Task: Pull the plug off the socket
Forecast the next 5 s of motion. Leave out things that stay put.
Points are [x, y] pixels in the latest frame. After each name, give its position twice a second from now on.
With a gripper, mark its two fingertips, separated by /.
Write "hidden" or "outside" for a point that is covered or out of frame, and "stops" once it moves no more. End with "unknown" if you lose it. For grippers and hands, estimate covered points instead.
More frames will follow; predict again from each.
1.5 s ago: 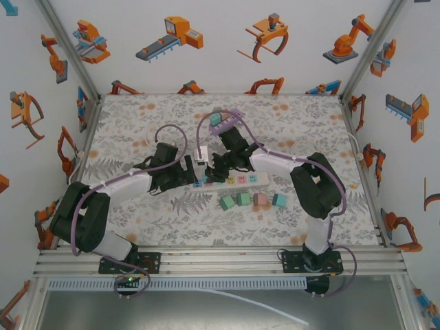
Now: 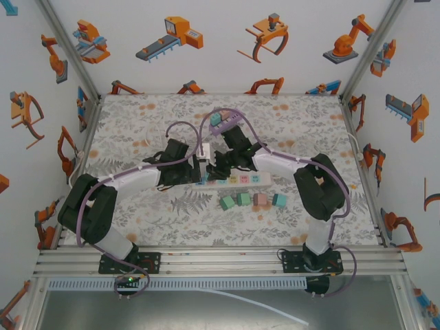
teal plug cube: [209, 176] [211, 171] [213, 167] [207, 189] [203, 212] [205, 211] [206, 210] stops
robot's left gripper: [180, 172]/[199, 170] [179, 173]/[198, 170] [166, 161]/[187, 162] [165, 164]/[184, 180] [171, 178]/[184, 203] [173, 179]/[185, 205] [173, 179]/[185, 204] [173, 178]/[185, 203] [162, 155]/[185, 165] [183, 110]/[204, 106] [181, 117]/[201, 111]
robot's right gripper: [201, 175]/[201, 168] [200, 164]/[202, 157] [216, 150]/[221, 148] [211, 174]/[217, 175] [204, 197]/[210, 198] [206, 196]/[212, 197] [209, 196]/[218, 198] [217, 183]/[229, 182] [235, 111]/[248, 112] [243, 96]/[253, 101] [243, 106]/[247, 109]

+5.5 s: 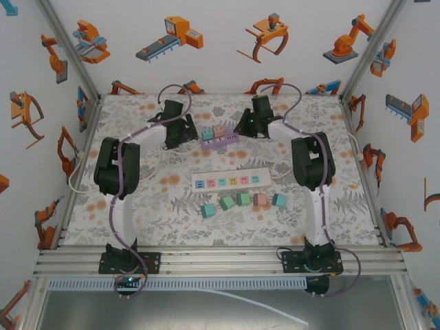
purple power strip: [220, 140] [216, 157] [217, 162] stops
pink plug cube: [219, 131] [215, 148] [217, 154] [217, 154] [217, 154] [217, 155] [217, 154] [218, 153] stops
teal plug cube: [207, 134] [203, 150] [205, 155] stops
robot's left gripper: [178, 136]/[194, 130] [174, 153]/[188, 146] [171, 146]/[187, 141] [180, 146]/[195, 143] [184, 151]/[199, 150] [183, 157]/[200, 156] [185, 157]/[202, 156] stops
robot's right gripper: [239, 121]/[244, 124] [237, 139]/[242, 141] [240, 143]/[249, 145] [225, 146]/[230, 134] [216, 154]/[216, 141] [211, 158]/[210, 148] [210, 155]/[209, 148] [209, 156]/[208, 149] [210, 156]/[209, 149] [210, 154]/[209, 148] [209, 152]/[209, 145]

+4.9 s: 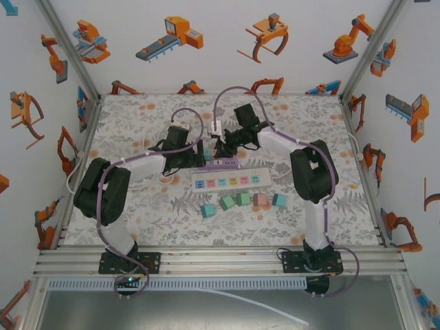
pink plug cube: [218, 153] [225, 142] [238, 165] [251, 187] [265, 209] [261, 211] stops
robot's left gripper: [186, 154]/[203, 153] [182, 153]/[201, 154] [181, 142]/[200, 146] [205, 166]/[220, 185] [218, 182]/[228, 208] [218, 181]/[228, 207] [216, 179]/[227, 205] [214, 180]/[225, 205] [205, 171]/[221, 194] [176, 155]/[200, 163] [168, 151]/[184, 148]
robot's right gripper: [209, 152]/[209, 145] [216, 137]/[219, 130] [255, 132]/[262, 131] [279, 170]/[283, 174] [275, 196]/[279, 201] [272, 201]/[275, 207] [271, 201]/[275, 210] [276, 202]/[282, 212] [276, 181]/[288, 186] [238, 168]/[253, 150] [206, 153]/[210, 133]

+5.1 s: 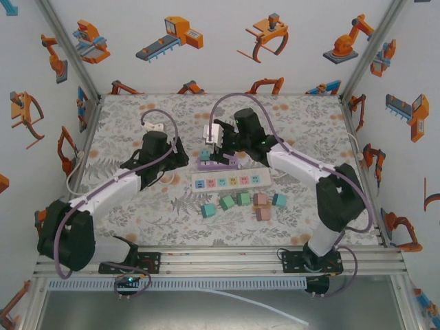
teal plug cube: [205, 155] [205, 155] [206, 154] [206, 154] [207, 154] [207, 153] [209, 147] [220, 139] [238, 159] [244, 193] [242, 210]
robot's left gripper: [168, 151]/[184, 148] [177, 150]/[191, 147] [182, 155]/[196, 152] [184, 155]/[197, 152] [184, 155]/[198, 151] [184, 155]/[198, 151] [184, 156]/[198, 153] [183, 147]/[199, 147] [193, 158]/[210, 173] [205, 188]/[212, 218] [209, 201]/[209, 232]
robot's right gripper: [204, 153]/[207, 133] [198, 157]/[199, 143] [197, 154]/[197, 145] [198, 157]/[198, 148] [198, 155]/[198, 148] [199, 153]/[199, 147] [199, 145]/[200, 138] [214, 126]/[219, 121] [245, 141]/[251, 141] [245, 187]/[250, 190] [247, 197]/[252, 201]

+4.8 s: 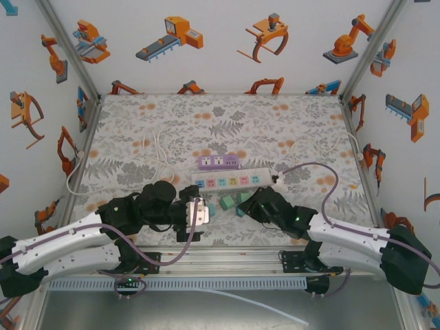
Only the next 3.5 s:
robot's left gripper: [209, 201]/[210, 232] [208, 201]/[208, 232] [206, 201]/[207, 232] [203, 192]/[208, 222] [167, 165]/[189, 182] [122, 165]/[147, 165] [120, 160]/[144, 157] [122, 158]/[145, 155]
robot's right gripper: [246, 196]/[252, 200] [246, 199]/[252, 203] [249, 201]/[257, 207] [260, 180]/[272, 185] [296, 152]/[321, 160] [304, 152]/[328, 158] stops

